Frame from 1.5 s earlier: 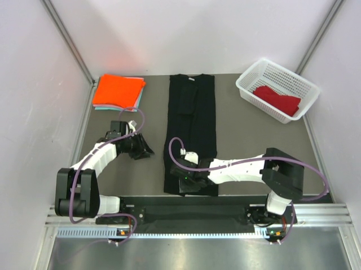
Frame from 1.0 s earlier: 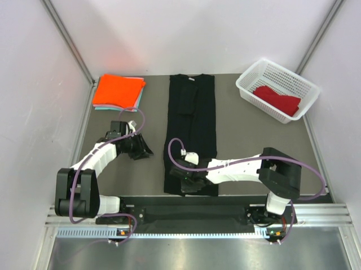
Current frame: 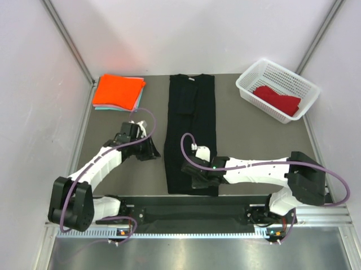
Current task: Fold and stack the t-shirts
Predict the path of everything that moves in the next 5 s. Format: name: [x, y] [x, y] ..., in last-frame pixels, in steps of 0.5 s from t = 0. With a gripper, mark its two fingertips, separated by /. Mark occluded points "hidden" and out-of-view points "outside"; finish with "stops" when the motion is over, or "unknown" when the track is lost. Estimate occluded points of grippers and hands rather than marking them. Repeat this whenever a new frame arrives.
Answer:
robot's left gripper: [157, 157]/[160, 156] [162, 168]/[166, 167] [166, 182]/[171, 181] [163, 178]/[165, 178] [167, 180]/[172, 179] [168, 182]/[173, 180] [171, 183]/[174, 182] [170, 180]/[170, 180] [169, 184]/[173, 183] [171, 183]/[171, 183] [167, 183]/[167, 183]
robot's right gripper: [195, 183]/[195, 183] [198, 181]/[198, 181] [198, 181]/[198, 181] [196, 180]/[196, 180] [193, 179]/[193, 179] [194, 181]/[194, 181] [193, 180]/[193, 180] [191, 181]/[191, 181] [190, 181]/[190, 181] [191, 181]/[191, 181] [188, 182]/[188, 182]

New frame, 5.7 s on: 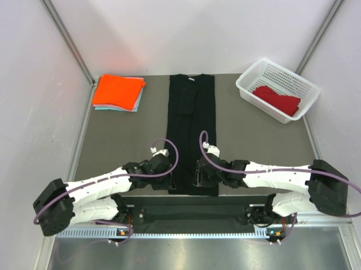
robot's left gripper: [168, 188]/[175, 188] [166, 189]/[173, 189] [163, 187]/[164, 187] [165, 185]/[171, 185] [166, 188]/[167, 188] [165, 187]/[165, 187] [160, 188]/[166, 188] [165, 187]/[171, 187] [163, 190]/[167, 190] [164, 184]/[170, 185] [181, 182]/[187, 182]
robot's right gripper: [194, 182]/[198, 182] [215, 180]/[222, 180] [216, 188]/[217, 188] [218, 189]/[218, 189] [215, 189]/[218, 190] [212, 190]/[213, 190] [215, 190]/[215, 190] stops

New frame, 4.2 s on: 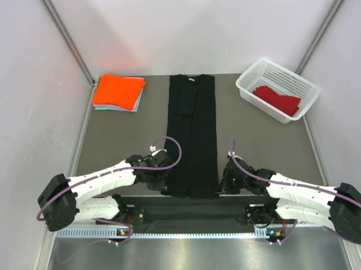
robot's left gripper: [161, 190]/[166, 190] [173, 184]/[179, 184] [183, 185]/[190, 186] [188, 187]/[188, 187] [186, 185]/[186, 185] [169, 184]/[169, 184] [171, 190]/[171, 190] [163, 182]/[167, 182] [159, 190]/[166, 190] [169, 193]/[169, 193] [172, 179]/[172, 179]
robot's right gripper: [217, 191]/[217, 191] [217, 191]/[218, 191] [216, 190]/[216, 190] [216, 191]/[216, 191] [216, 191]/[216, 191] [216, 191]/[216, 191] [217, 191]/[218, 191] [217, 191]/[218, 191] [217, 191]/[217, 191] [217, 190]/[217, 190] [215, 181]/[215, 181]

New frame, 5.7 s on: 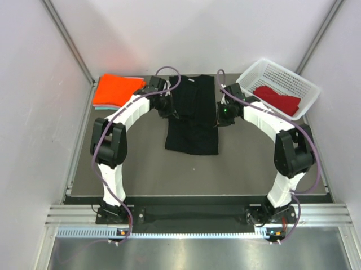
robot's left gripper: [177, 118]/[177, 118] [175, 112]/[175, 112] [174, 109]/[174, 109] [167, 107]/[168, 106] [176, 115]/[178, 114] [170, 107]/[173, 106] [170, 107]/[174, 106] [171, 108]/[171, 108] [171, 108]/[171, 108] [170, 107]/[170, 107] [161, 110]/[165, 109]
robot's right gripper: [215, 126]/[215, 126] [214, 114]/[214, 114] [212, 110]/[212, 110] [212, 106]/[215, 106] [210, 112]/[214, 112] [209, 107]/[215, 107] [210, 108]/[215, 107] [211, 108]/[213, 107] [214, 107]/[214, 107] [215, 106]/[215, 106] [219, 104]/[225, 104]

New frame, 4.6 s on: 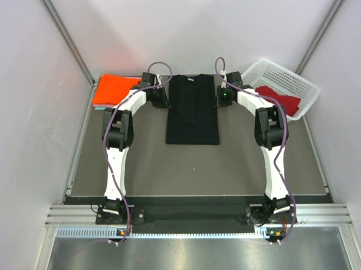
black t-shirt: [192, 110] [192, 110] [192, 110] [192, 112] [191, 117] [191, 122] stops
robot's left gripper: [168, 107]/[170, 106] [160, 120]/[165, 119] [165, 135]/[169, 133] [169, 140]/[169, 140] [166, 148]/[166, 148] [157, 151]/[159, 150] [172, 124]/[173, 123] [171, 123]/[172, 123] [167, 120]/[170, 120] [156, 138]/[166, 137] [160, 158]/[169, 153]
robot's right gripper: [215, 106]/[216, 106] [220, 109]/[227, 110] [218, 132]/[224, 133] [218, 142]/[218, 142] [219, 149]/[219, 149] [222, 153]/[227, 153] [196, 121]/[196, 121] [191, 126]/[191, 126] [192, 122]/[196, 123] [212, 142]/[220, 145] [218, 158]/[224, 164]

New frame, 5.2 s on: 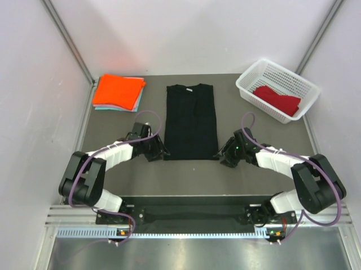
black t-shirt: [191, 123] [191, 123] [193, 125] [195, 128] [198, 132] [202, 139] [200, 128] [200, 124] [199, 121] stops
robot's left gripper: [162, 158]/[169, 154] [160, 161]/[167, 157] [164, 161]/[169, 157] [167, 161]/[167, 161] [173, 168]/[173, 168] [177, 173]/[177, 173] [174, 131]/[174, 131] [174, 108]/[174, 108] [173, 102]/[173, 102] [173, 104]/[174, 104] [167, 109]/[175, 107]
robot's right gripper: [215, 156]/[221, 162] [214, 156]/[216, 159] [213, 154]/[216, 158] [218, 158]/[218, 158] [230, 164]/[230, 164] [238, 169]/[238, 169] [231, 132]/[231, 132] [224, 107]/[224, 107] [218, 101]/[218, 101] [217, 99]/[219, 99] [220, 100]/[227, 101]

